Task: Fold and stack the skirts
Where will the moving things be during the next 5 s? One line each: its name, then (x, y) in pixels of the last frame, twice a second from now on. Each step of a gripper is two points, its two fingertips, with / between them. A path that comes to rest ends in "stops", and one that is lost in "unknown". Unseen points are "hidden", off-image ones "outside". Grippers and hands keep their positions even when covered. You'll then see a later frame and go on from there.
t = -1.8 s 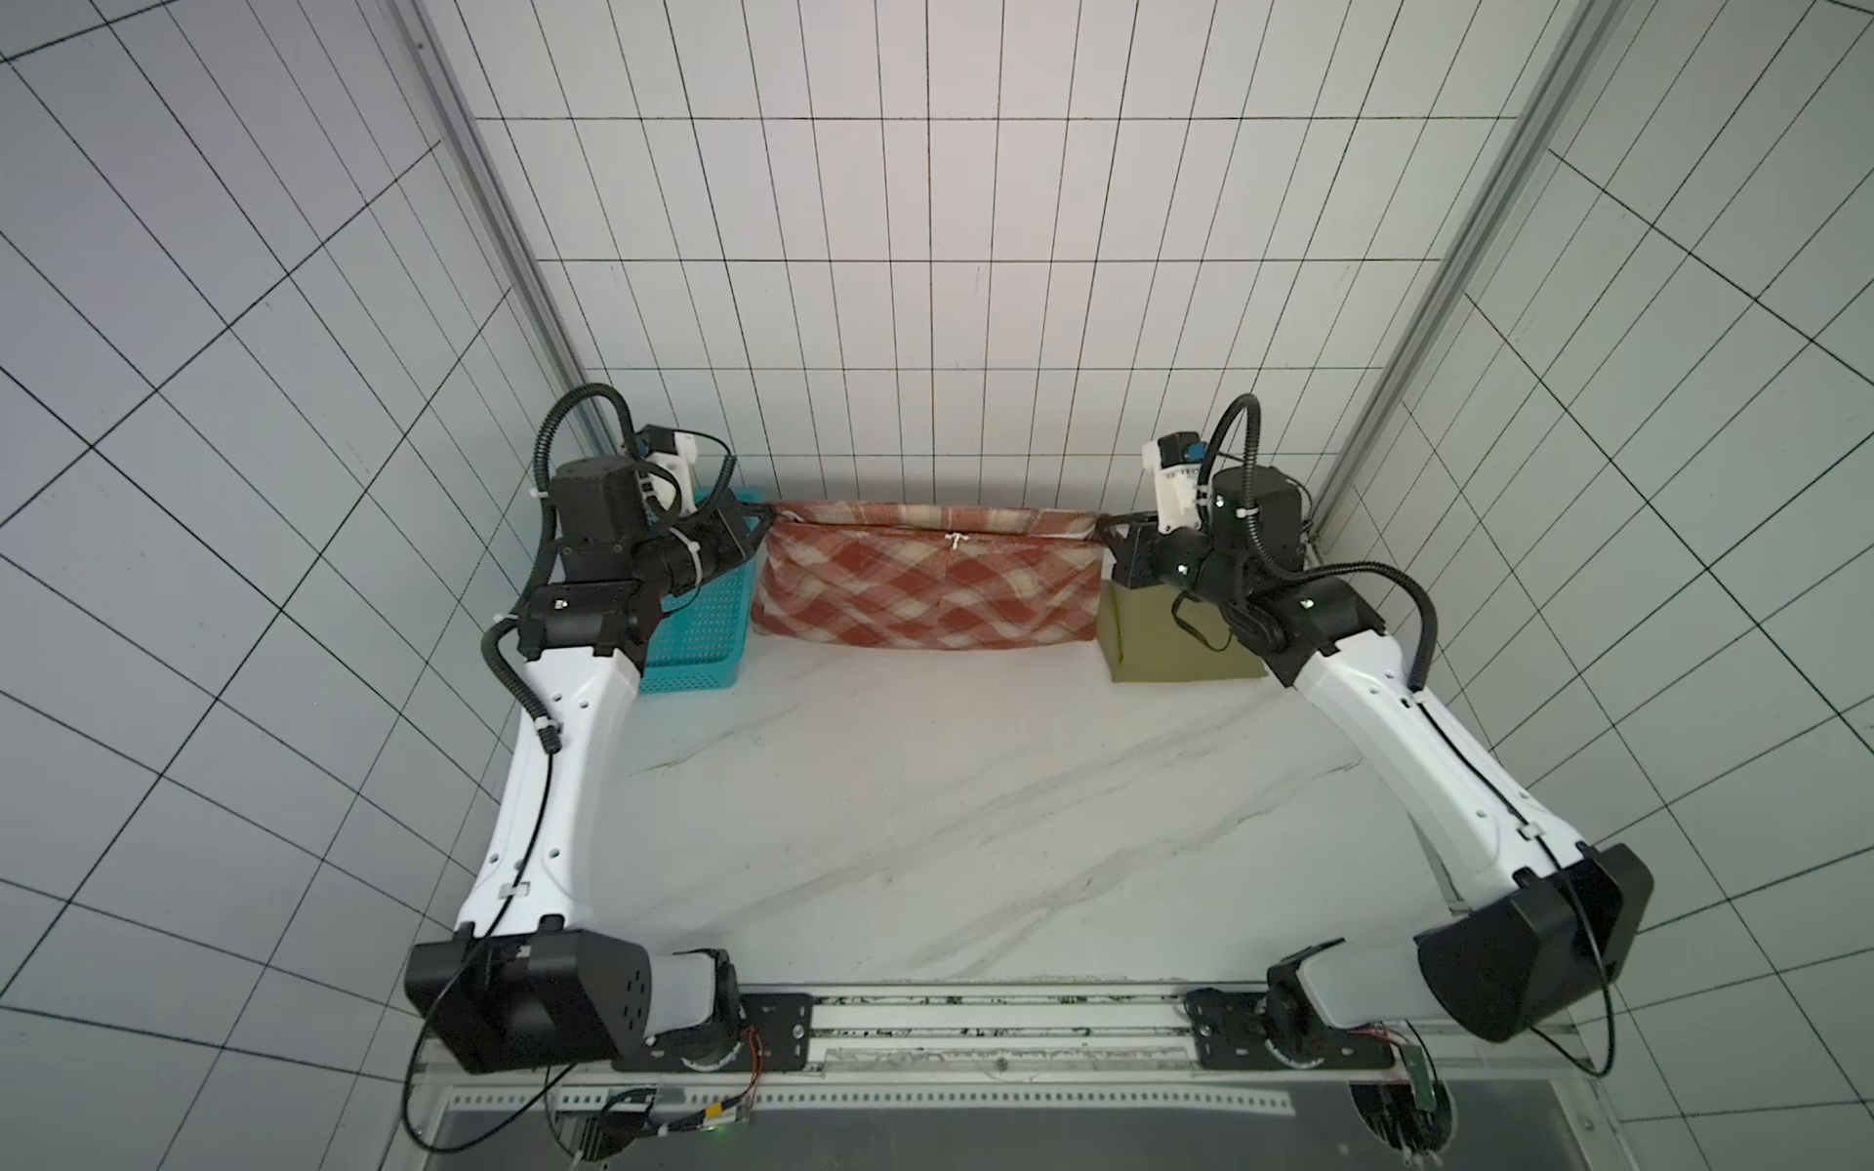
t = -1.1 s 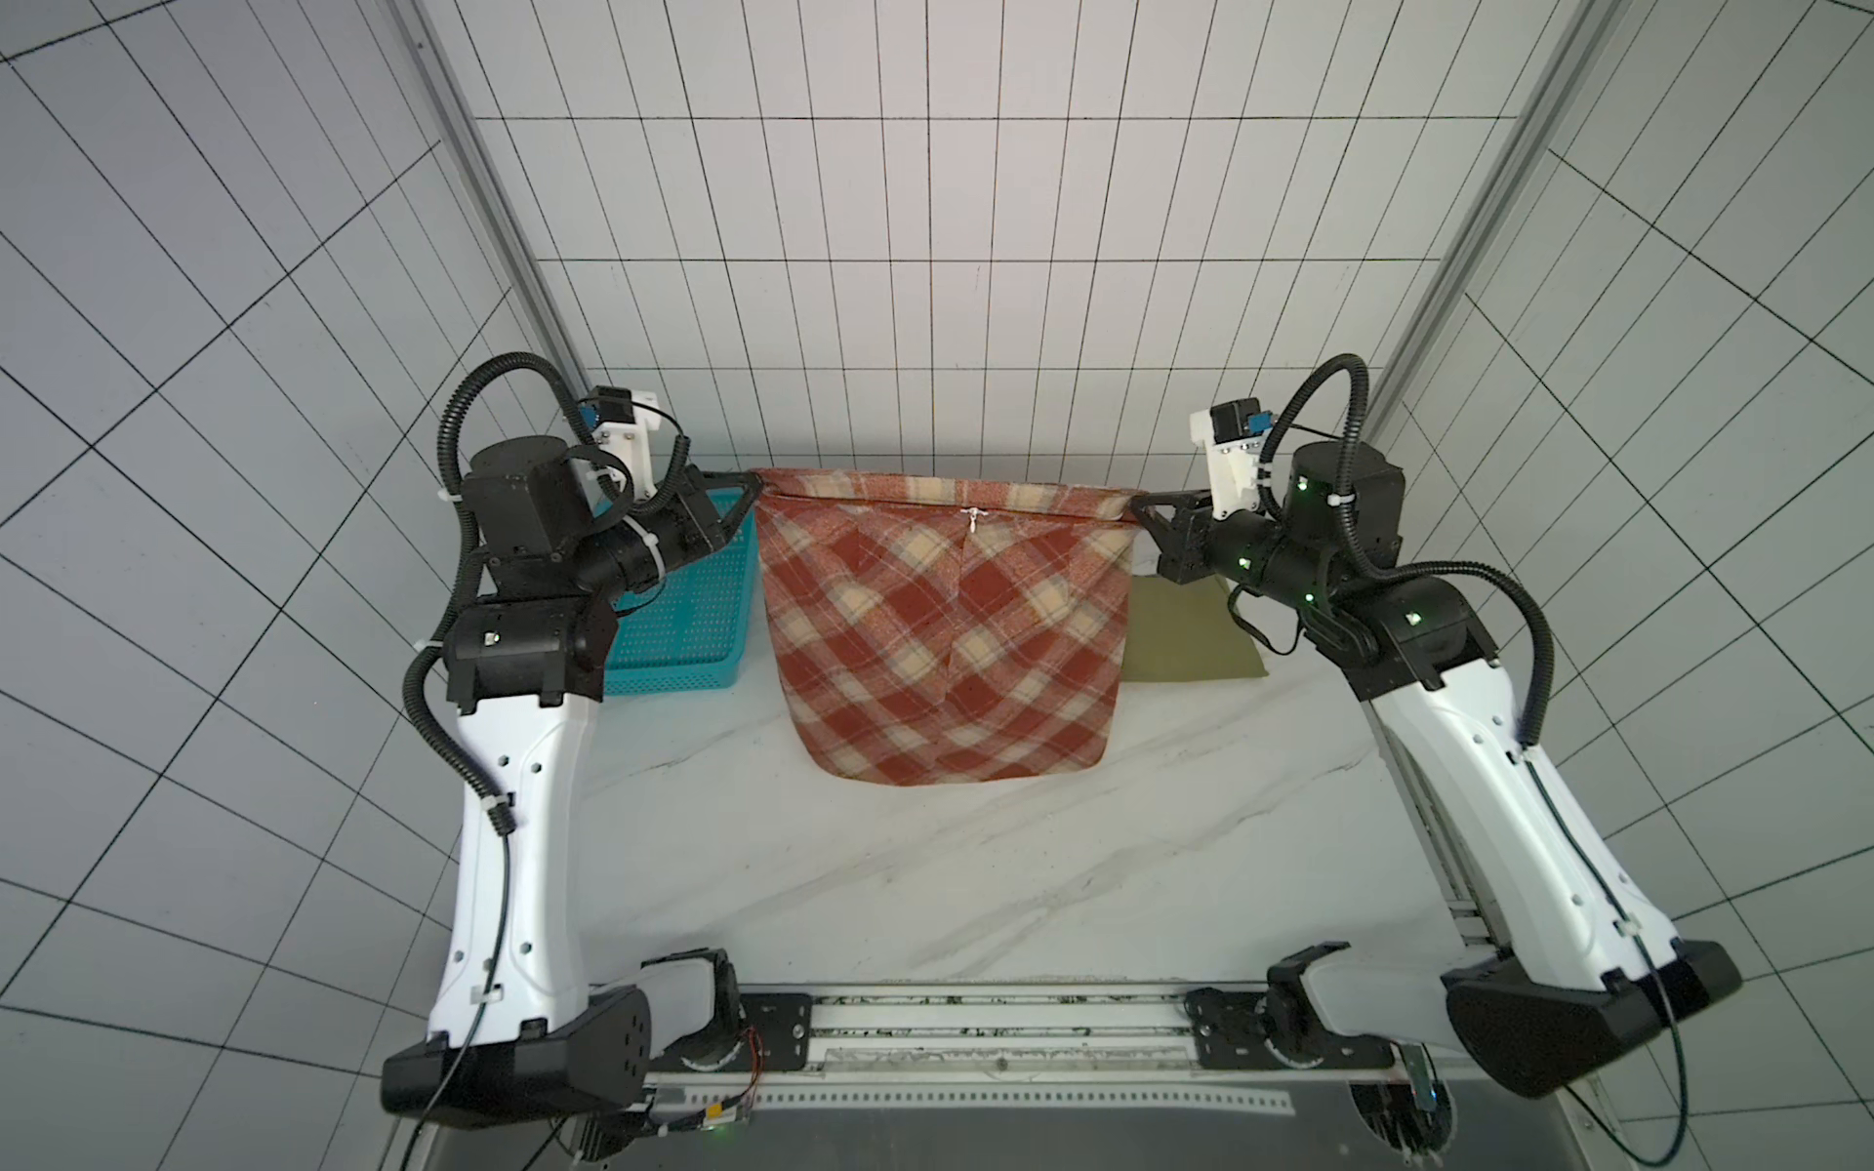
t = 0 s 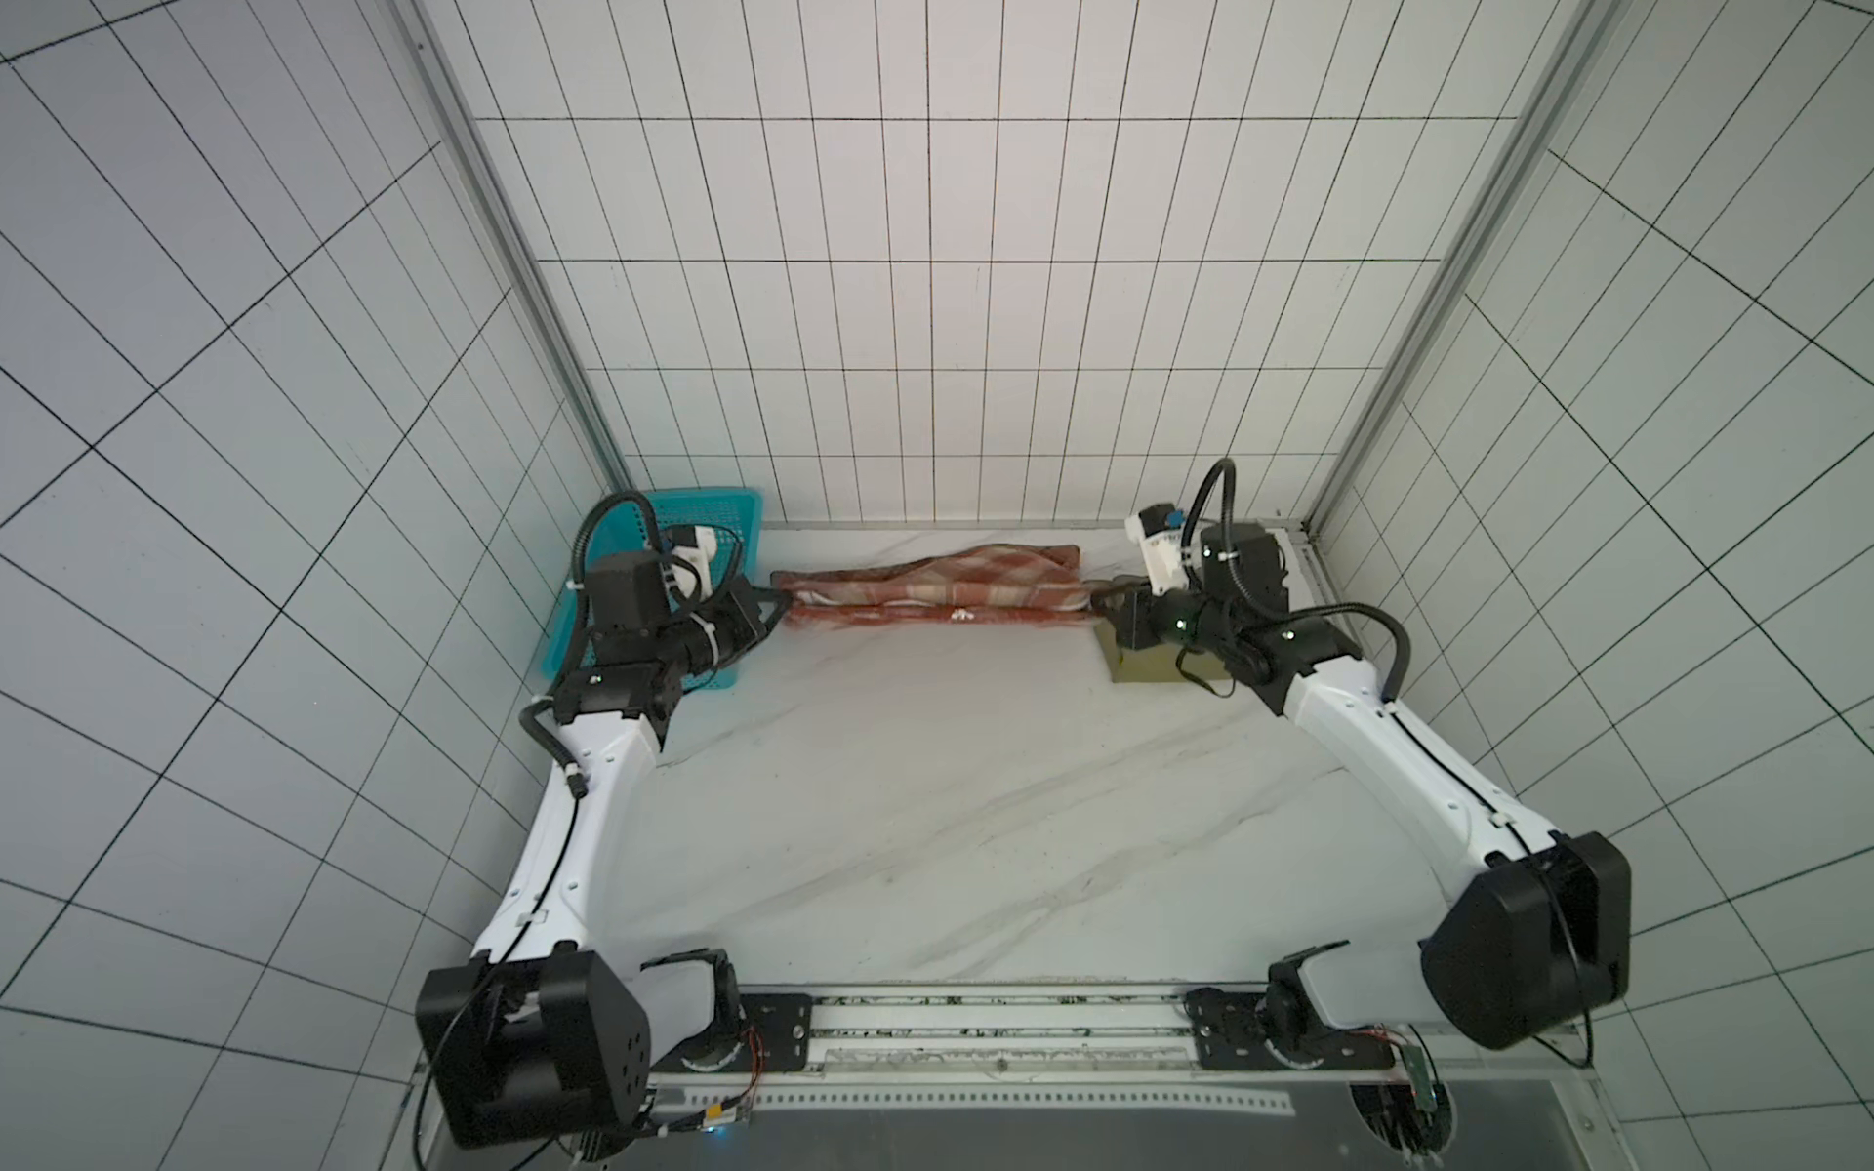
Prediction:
red plaid skirt: (937, 591) (940, 676) (949, 707) (955, 726) stops
robot's left gripper: (784, 595)/(785, 595) (811, 742)/(812, 742) (808, 765)/(829, 751) (867, 751)/(887, 741) (895, 759)/(913, 751) (913, 722)/(930, 715) (901, 717)/(918, 709) stops
robot's right gripper: (1103, 592)/(1103, 592) (1106, 724)/(1106, 724) (1108, 726)/(1131, 724) (1100, 745)/(1101, 745) (1135, 717)/(1135, 717) (1143, 630)/(1146, 631) (1176, 625)/(1179, 627) (1202, 617)/(1205, 619) (1197, 590)/(1199, 591) (1123, 613)/(1125, 614) (1116, 589)/(1118, 590)

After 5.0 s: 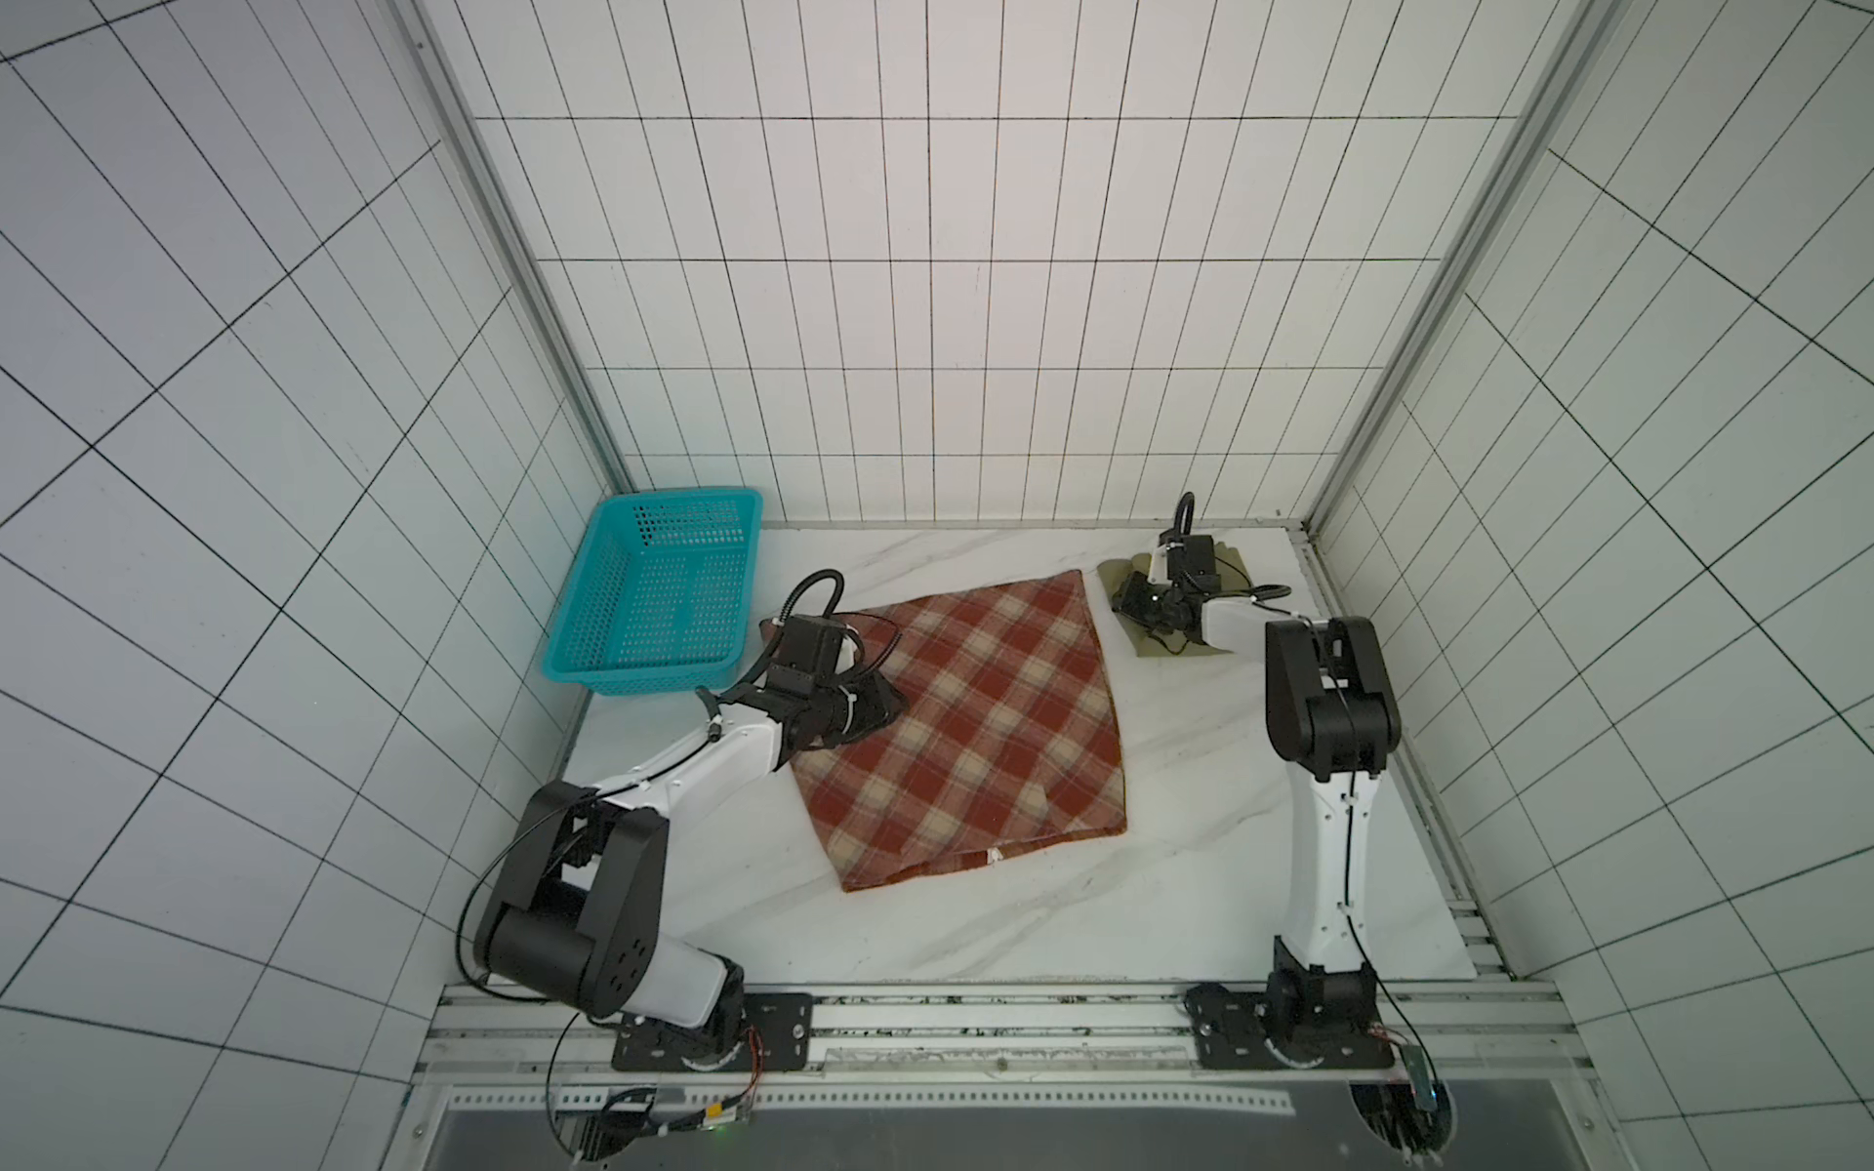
robot's left gripper: (892, 711)/(907, 702) (885, 716)/(901, 708) (861, 777)/(878, 768) (861, 816)/(878, 808) (869, 822)/(885, 814) (898, 823)/(914, 815) (956, 825)/(972, 821) (969, 817)/(985, 813) (822, 761)/(841, 745) (787, 776)/(801, 756) (780, 758)/(793, 735)
robot's right gripper: (1116, 588)/(1119, 588) (1121, 541)/(1131, 545) (1094, 665)/(1119, 671) (1097, 749)/(1123, 755) (1087, 762)/(1104, 768) (1086, 730)/(1087, 730) (1117, 681)/(1118, 682) (1114, 627)/(1140, 630) (991, 770)/(1014, 758) (968, 892)/(992, 865) (979, 877)/(987, 868)

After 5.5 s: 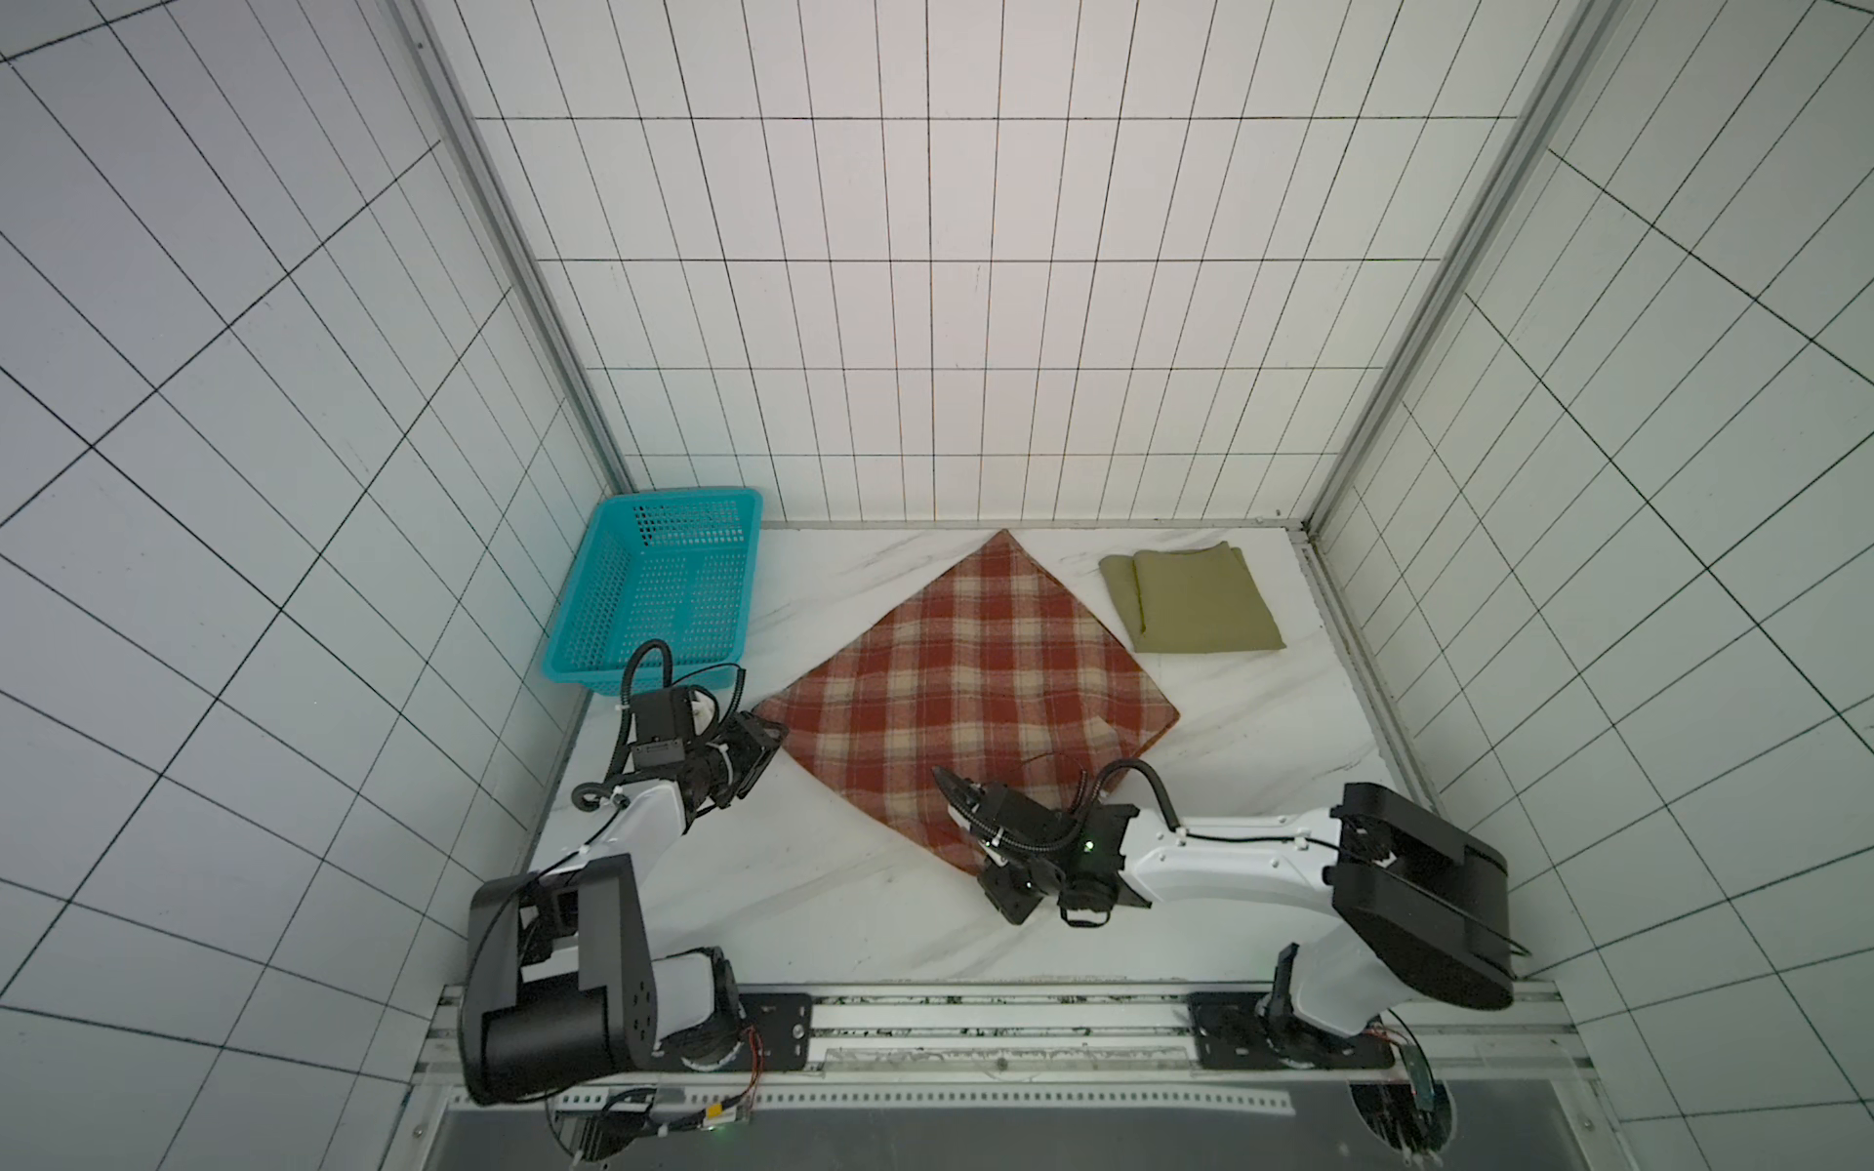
red plaid skirt: (978, 706) (980, 710) (981, 711) (981, 711) (981, 711) (981, 716) (966, 722) (946, 738) (932, 747) (924, 752) (918, 755)
robot's left gripper: (769, 755)/(785, 730) (759, 757)/(779, 733) (761, 758)/(781, 733) (762, 751)/(778, 731) (773, 751)/(781, 740) (776, 732)/(776, 731) (758, 703)/(759, 703) (736, 697)/(737, 696) (725, 686)/(725, 685) (713, 687)/(713, 686) (717, 668)/(717, 667)
robot's right gripper: (983, 874)/(984, 873) (989, 876)/(990, 875) (991, 879)/(992, 878) (994, 880)/(995, 879) (996, 880)/(997, 879) (999, 877)/(1000, 876) (997, 884)/(998, 883) (978, 917)/(978, 916) (963, 939)/(964, 937) stops

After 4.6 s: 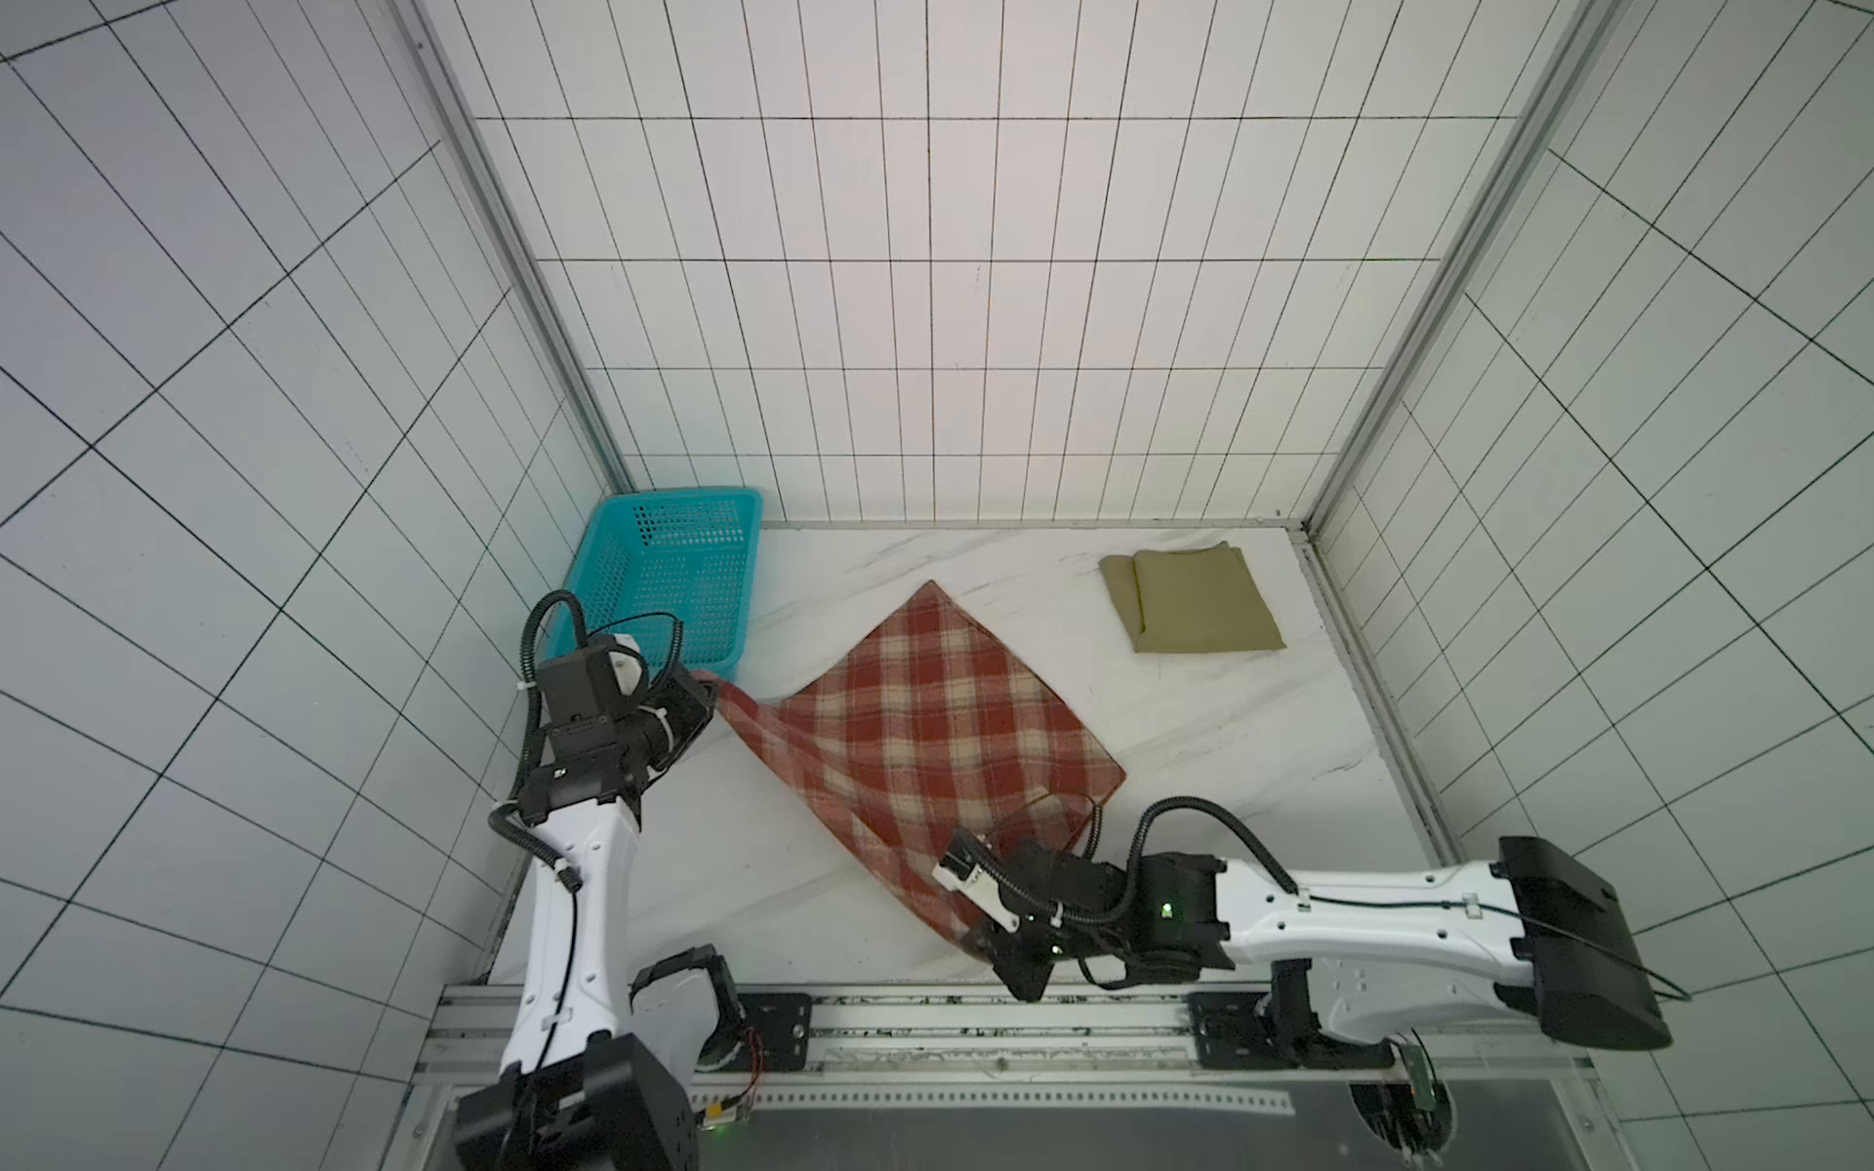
robot's left gripper: (713, 686)/(713, 686) (717, 663)/(717, 662) (704, 666)/(705, 665) (738, 648)/(739, 648) (821, 621)/(821, 621) (860, 616)/(861, 616) (876, 610)/(877, 610) stops
robot's right gripper: (960, 949)/(961, 947) (956, 940)/(957, 938) (952, 961)/(953, 959) (963, 917)/(963, 916) (1018, 868)/(1018, 867) (1043, 850)/(1044, 850) (1047, 836)/(1048, 835) (1045, 840)/(1065, 833) (1050, 826)/(1077, 818) (1046, 820)/(1065, 814) (1047, 810)/(1048, 809)

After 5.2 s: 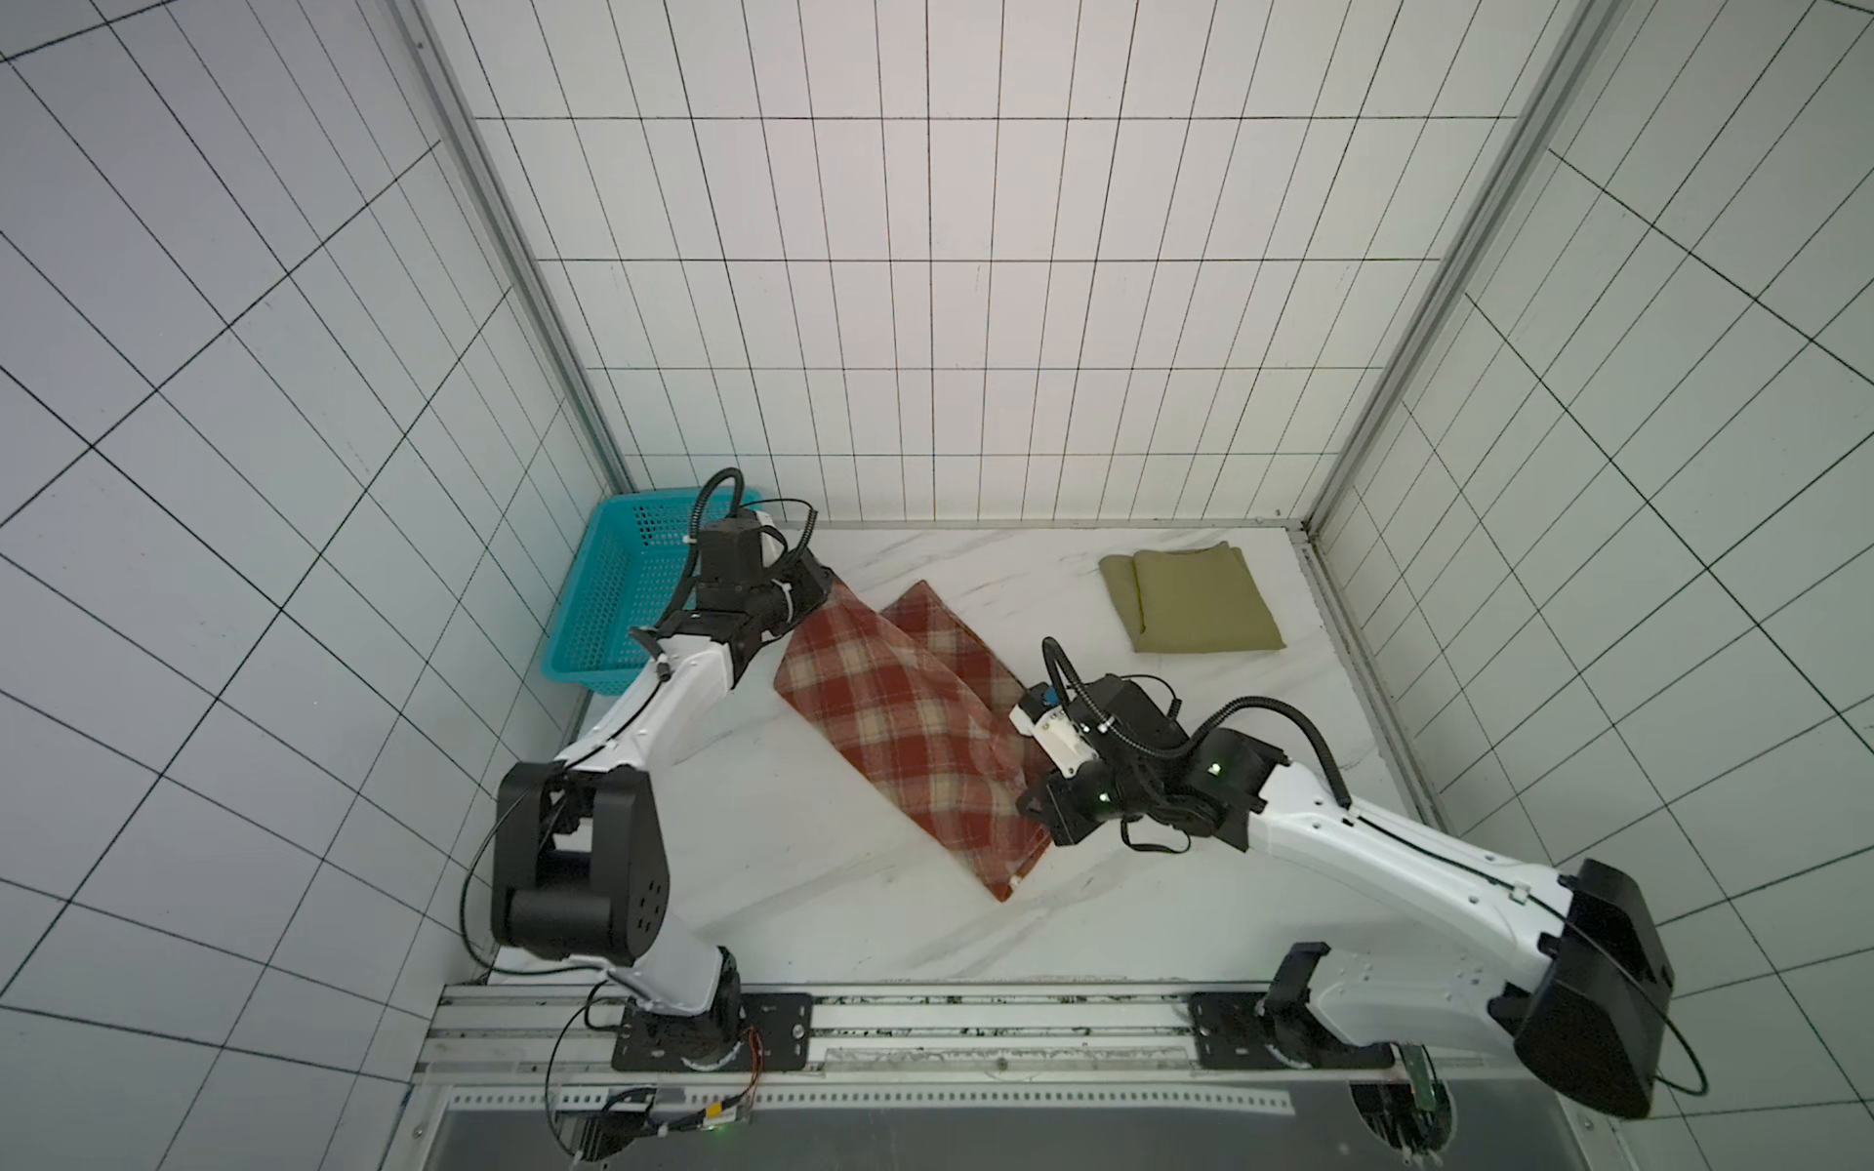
red plaid skirt: (922, 726) (906, 726) (888, 751) (896, 758) (905, 764) stops
robot's left gripper: (831, 574)/(832, 574) (729, 608)/(730, 607) (702, 607)/(703, 607) (790, 587)/(791, 586) (836, 593)/(836, 593) (862, 596)/(862, 596) (864, 604)/(865, 604) (862, 610)/(863, 610) (865, 611)/(866, 610) (873, 603)/(874, 603) (881, 599)/(882, 599)
robot's right gripper: (1016, 805)/(1017, 804) (955, 885)/(956, 883) (920, 911)/(921, 909) (990, 842)/(991, 841) (1018, 842)/(1019, 841) (1019, 856)/(1020, 855) (1026, 845)/(1027, 845) (1032, 844)/(1033, 844) stops

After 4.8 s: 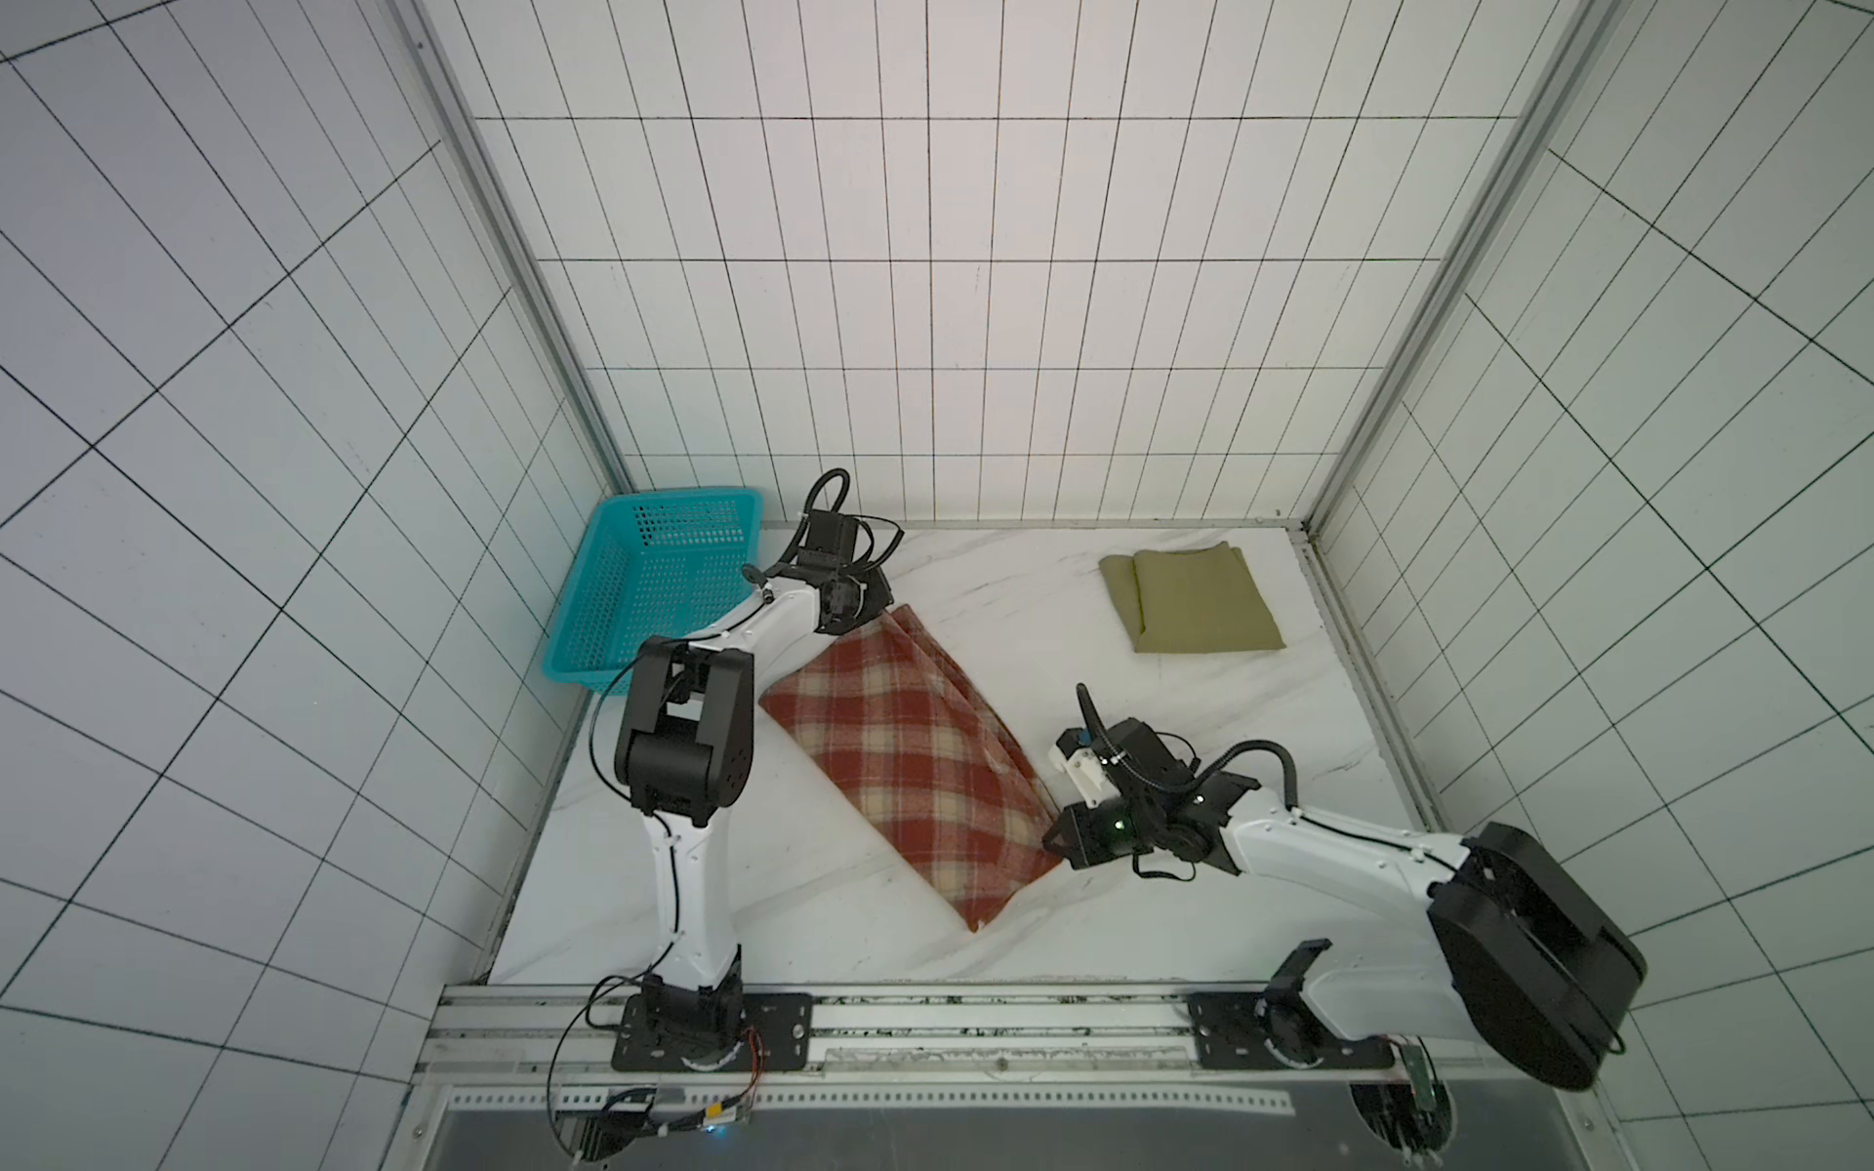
red plaid skirt: (917, 758) (922, 758) (925, 761) (937, 761) (952, 759) (955, 758) (955, 758) (953, 748) (952, 735) stops
robot's left gripper: (879, 602)/(880, 601) (881, 598)/(893, 591) (883, 599)/(896, 591) (874, 679)/(885, 672) (872, 696)/(881, 690) (870, 690)/(880, 685) (866, 715)/(874, 709) (867, 717)/(874, 712) (860, 739)/(867, 733) stops
robot's right gripper: (1042, 841)/(1043, 841) (1047, 835)/(1048, 835) (1052, 835)/(1056, 834) (1065, 825)/(1066, 824) (1081, 801)/(1101, 797) (1080, 760)/(1106, 755) (1067, 781)/(1069, 781) (1078, 769)/(1078, 769) (1080, 706)/(1080, 706) (1012, 716)/(1012, 716) (1010, 769)/(1010, 769)

